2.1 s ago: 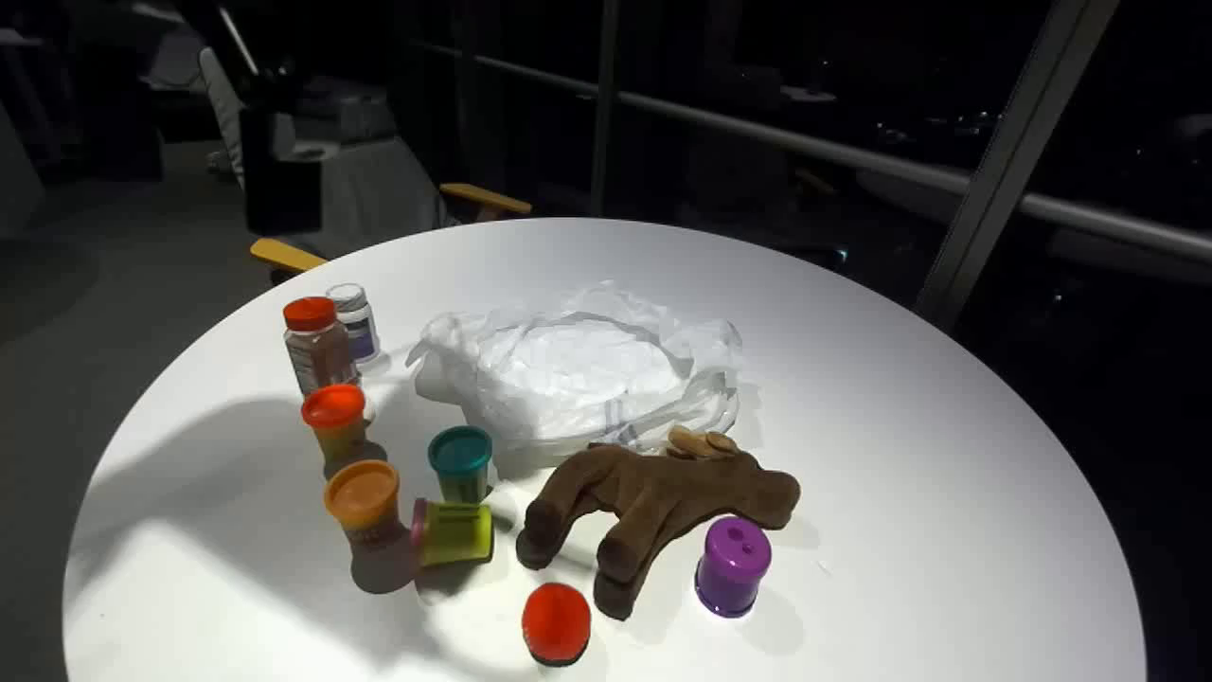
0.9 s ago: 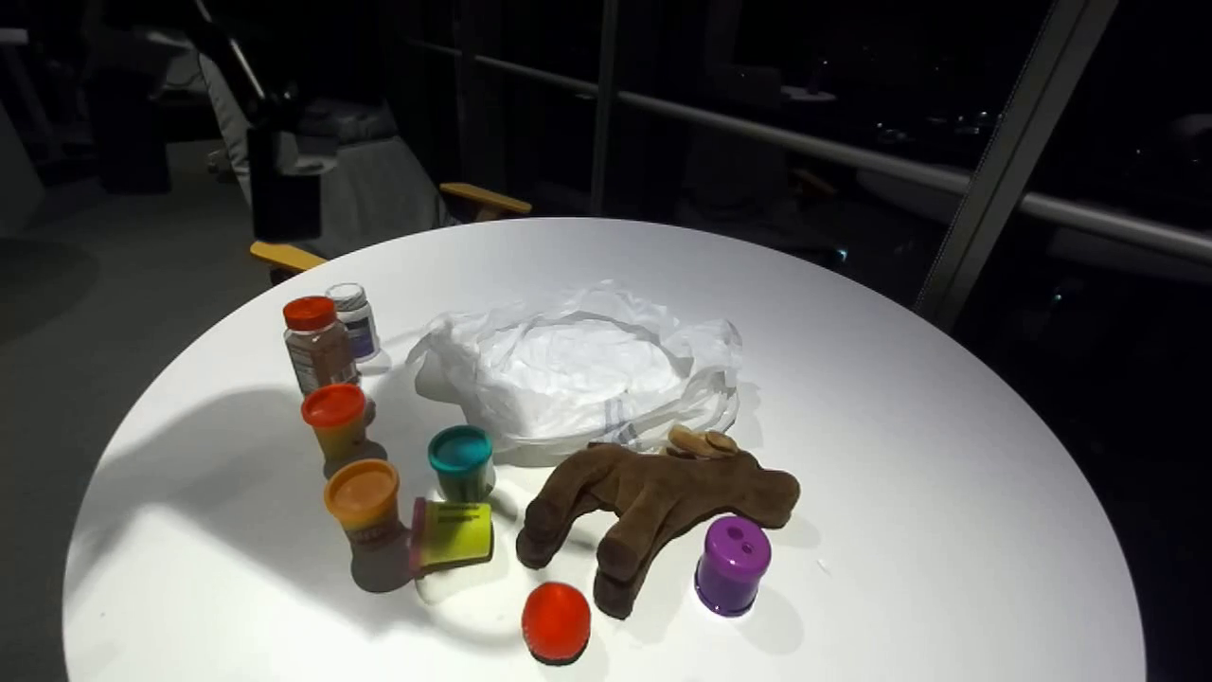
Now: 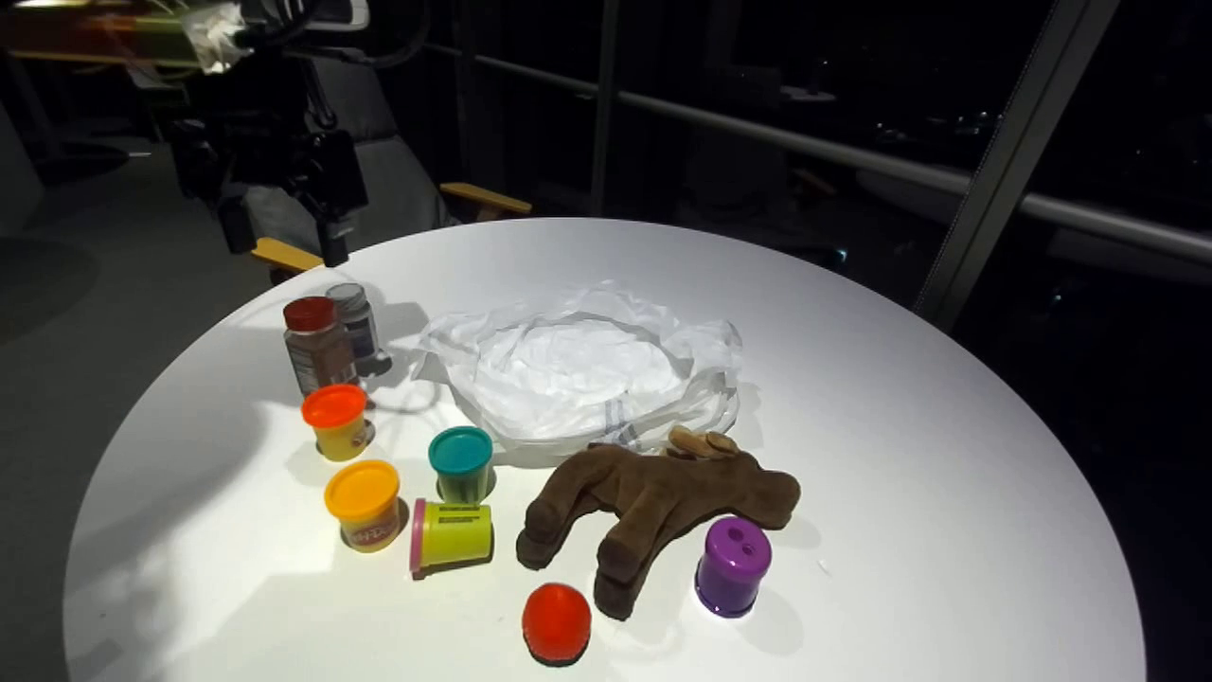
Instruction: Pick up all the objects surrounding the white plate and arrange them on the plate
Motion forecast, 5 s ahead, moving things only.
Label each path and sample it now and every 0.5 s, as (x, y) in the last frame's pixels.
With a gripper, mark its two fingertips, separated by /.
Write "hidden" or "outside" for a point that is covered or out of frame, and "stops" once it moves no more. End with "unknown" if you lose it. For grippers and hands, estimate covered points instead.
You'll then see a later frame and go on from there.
white pill bottle with purple label: (352, 324) (352, 324) (353, 324) (359, 315) (414, 262) (543, 222) (595, 299) (604, 317) stops
gripper: (336, 261)/(249, 250) (368, 276)/(289, 271) (385, 294)/(309, 290) (374, 305)/(335, 303) (417, 232)/(384, 230) (570, 201)/(541, 198) (618, 289)/(591, 281) (632, 294)/(588, 279) (574, 216)/(517, 198) (429, 233)/(364, 215) (316, 323)/(241, 301)

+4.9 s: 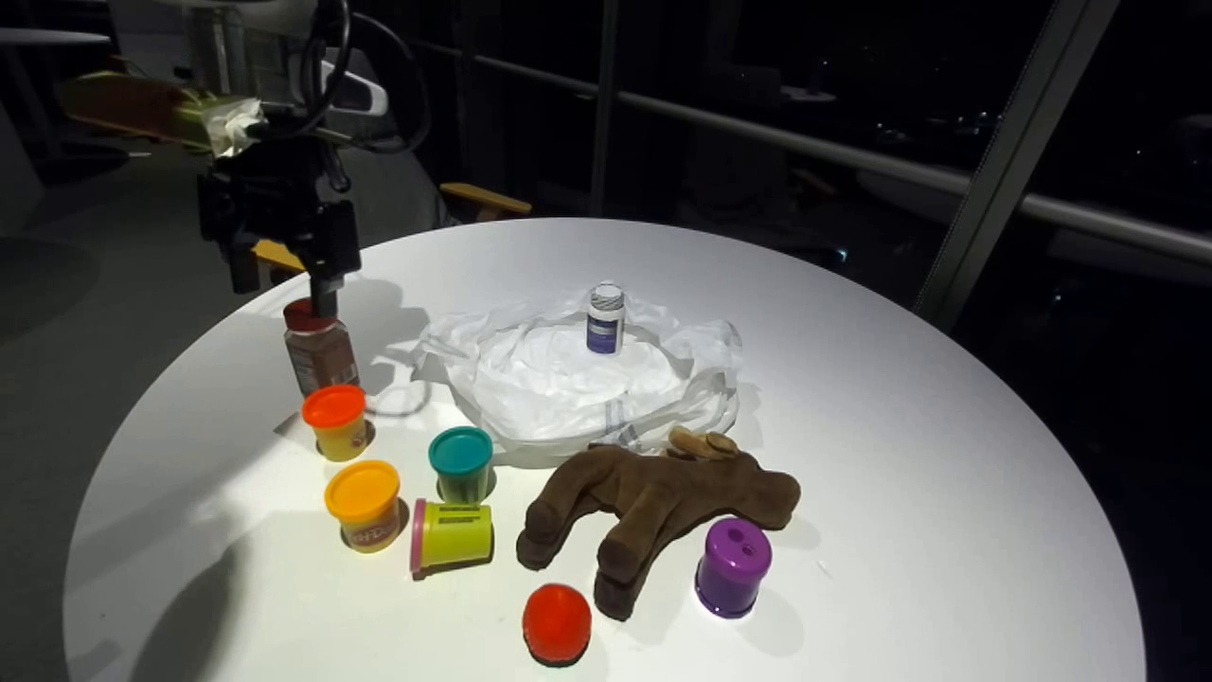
spice jar with red cap: (320, 349) (320, 349) (320, 349) (327, 352) (348, 288) (443, 240) (489, 262) (533, 288) (555, 299) (560, 307) (562, 307)
gripper: (324, 315)/(250, 293) (323, 332)/(246, 309) (353, 324)/(275, 307) (342, 335)/(300, 326) (360, 268)/(323, 259) (456, 211)/(425, 201) (527, 289)/(501, 277) (544, 277)/(521, 266) (567, 279)/(543, 269) (579, 280)/(545, 264) (526, 247)/(477, 220)

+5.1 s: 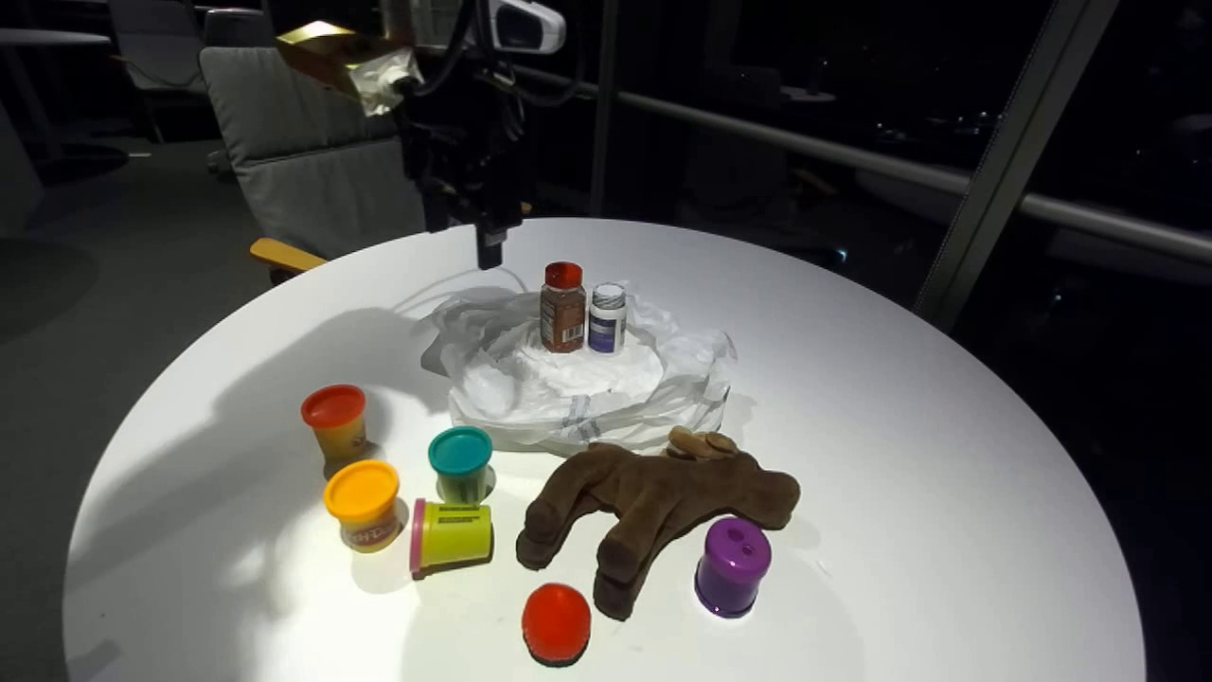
yellow dough tub with red lid: (335, 421) (335, 421) (335, 421) (335, 421) (333, 405) (347, 344) (418, 302) (474, 288) (498, 328) stops
gripper: (489, 266)/(438, 234) (338, 432)/(288, 380) (292, 460)/(239, 414) (351, 443)/(298, 411) (357, 435)/(324, 416) (354, 323)/(328, 310) (423, 232)/(398, 221) (501, 308)/(480, 295) (511, 336)/(493, 321) (524, 315)/(491, 289) (469, 297)/(423, 270)

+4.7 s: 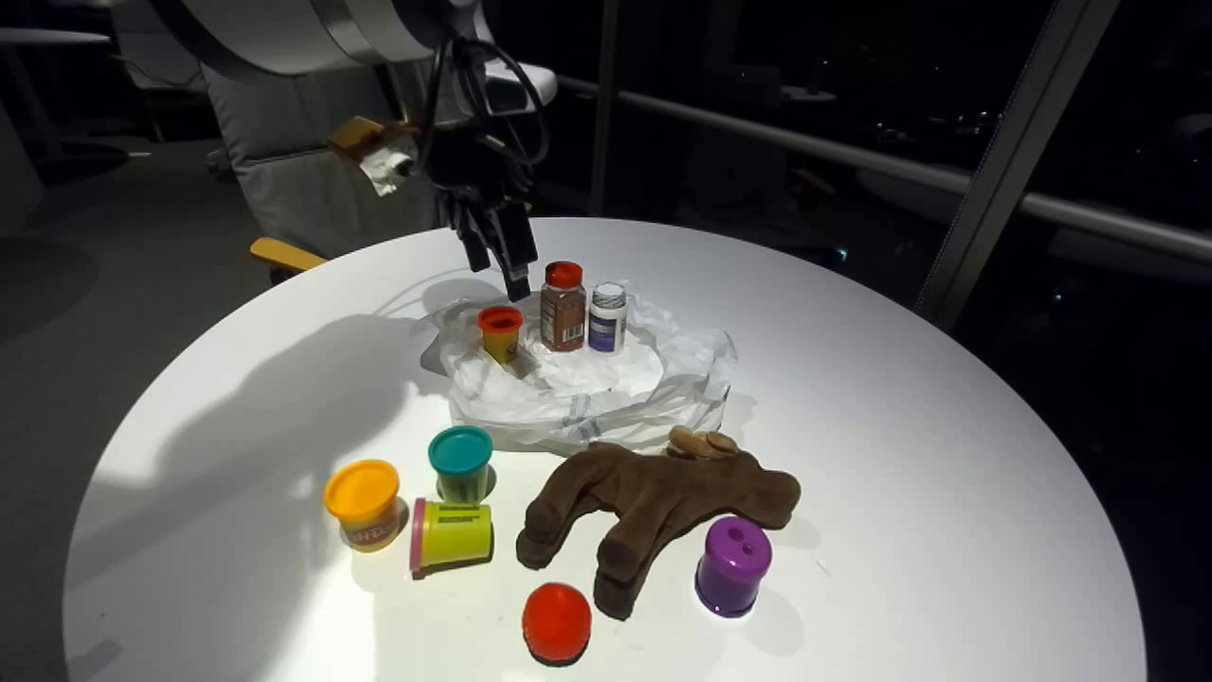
dough tub with teal lid: (460, 464) (460, 464) (460, 464) (460, 464) (458, 466) (465, 456) (505, 381) (511, 260) (560, 296) (601, 329) (624, 351)
gripper: (520, 296)/(482, 271) (437, 331)/(386, 299) (422, 444)/(354, 404) (459, 465)/(379, 435) (507, 471)/(430, 441) (500, 490)/(448, 468) (541, 402)/(501, 387) (533, 259)/(499, 244) (584, 314)/(555, 300) (627, 345)/(596, 333) (651, 357)/(612, 344)

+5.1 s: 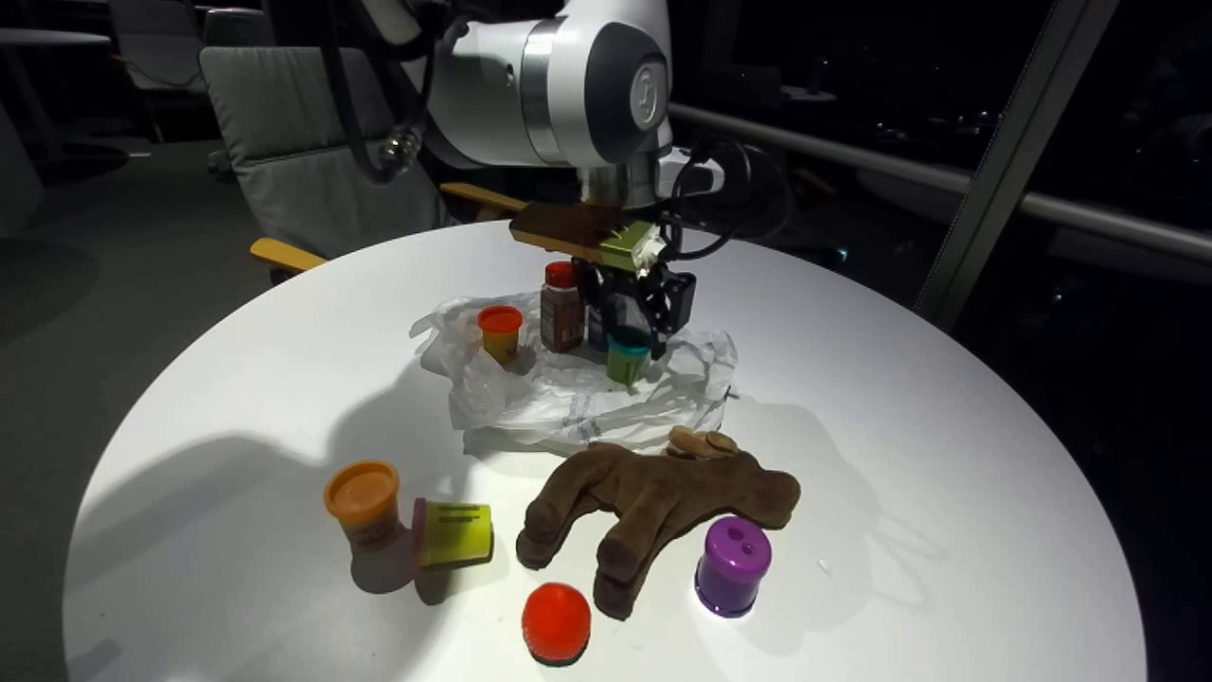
orange dough tub: (366, 504) (366, 504) (366, 504) (366, 504) (366, 504) (366, 504) (366, 504) (362, 416) (418, 337) (527, 314) (596, 349)
gripper: (658, 356)/(613, 341) (691, 322)/(618, 300) (565, 341)/(491, 299) (418, 452)/(351, 391) (378, 497)/(311, 442) (392, 517)/(328, 464) (387, 525)/(344, 486) (373, 474)/(343, 443) (442, 278)/(413, 256) (543, 318)/(516, 298) (617, 365)/(589, 345)

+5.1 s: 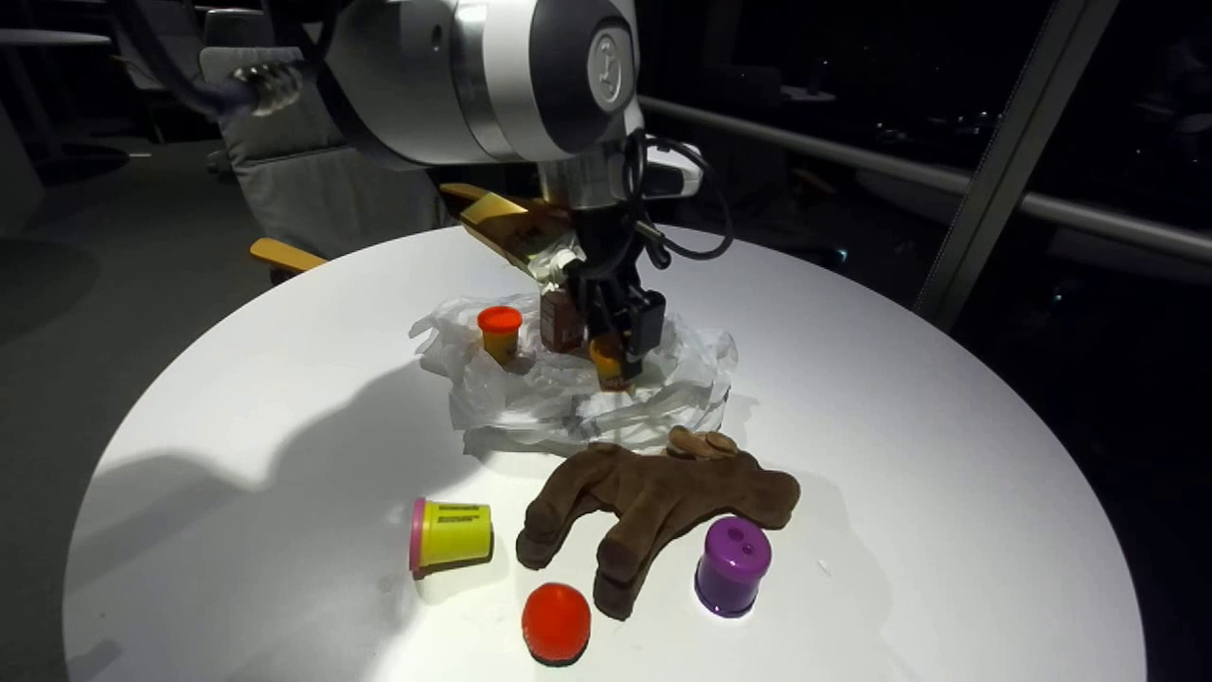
orange dough tub: (614, 360) (625, 375) (633, 385) stops
yellow dough tub with pink lid: (451, 534) (451, 534) (451, 534) (451, 534) (451, 534) (450, 525) (450, 467) (457, 387) (465, 321) (476, 338) (488, 355)
gripper: (632, 375)/(605, 355) (658, 374)/(619, 341) (628, 300)/(580, 252) (508, 419)/(477, 349) (468, 562)/(453, 478) (469, 572)/(462, 510) (472, 484)/(469, 448) (464, 331)/(456, 302) (488, 337)/(478, 311) (501, 349)/(490, 324) (504, 355)/(486, 319)

